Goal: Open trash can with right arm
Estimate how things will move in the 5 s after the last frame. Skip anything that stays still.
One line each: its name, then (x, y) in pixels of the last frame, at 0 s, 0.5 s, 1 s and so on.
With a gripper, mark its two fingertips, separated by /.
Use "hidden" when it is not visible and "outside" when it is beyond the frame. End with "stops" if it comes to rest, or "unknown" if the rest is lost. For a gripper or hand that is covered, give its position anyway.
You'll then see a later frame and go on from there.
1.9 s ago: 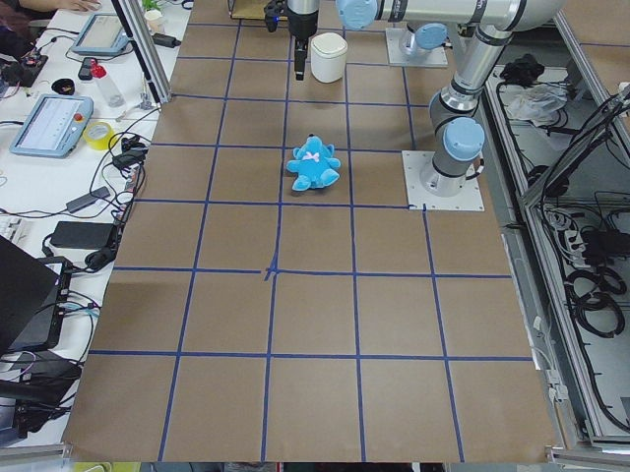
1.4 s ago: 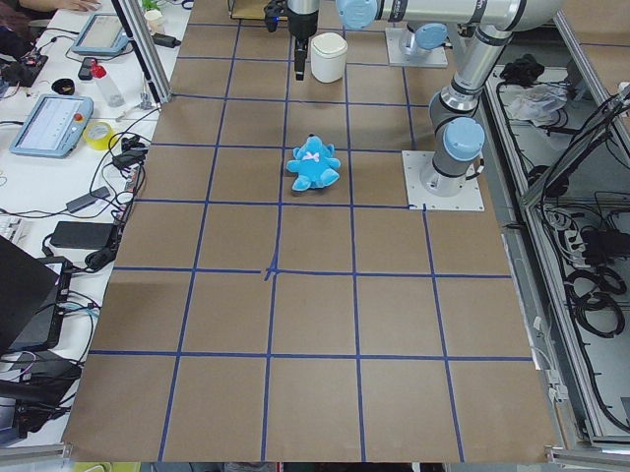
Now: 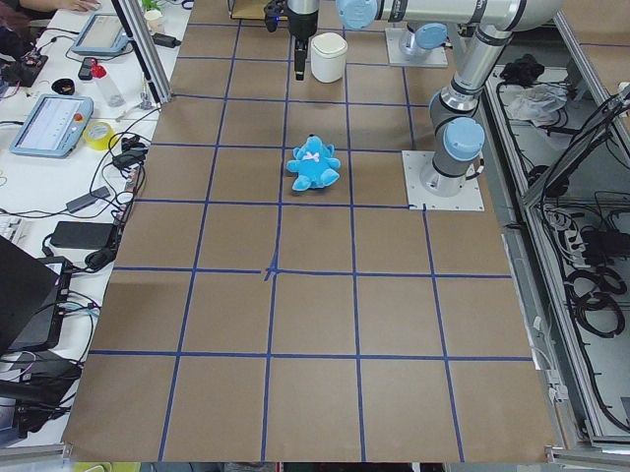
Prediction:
robot's right gripper: outside outside outside outside outside outside (319, 11)/(319, 8) (323, 28)/(323, 28) (323, 27)/(323, 27) (329, 33)/(329, 33) (331, 37)/(331, 37)

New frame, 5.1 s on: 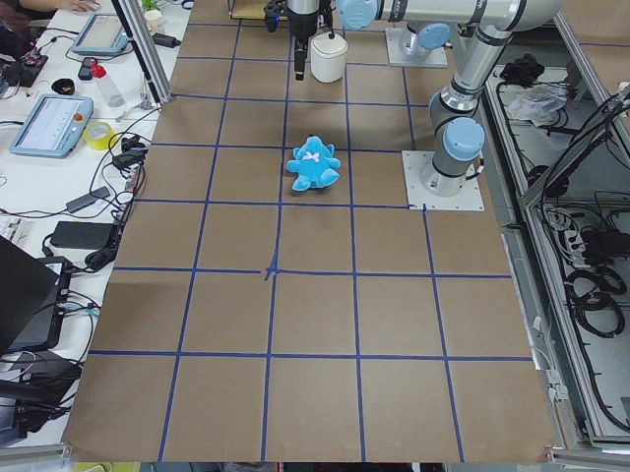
robot's right gripper: (331, 38)/(331, 38) (330, 38)/(330, 38) (328, 24)/(328, 24) outside outside outside outside outside outside outside outside

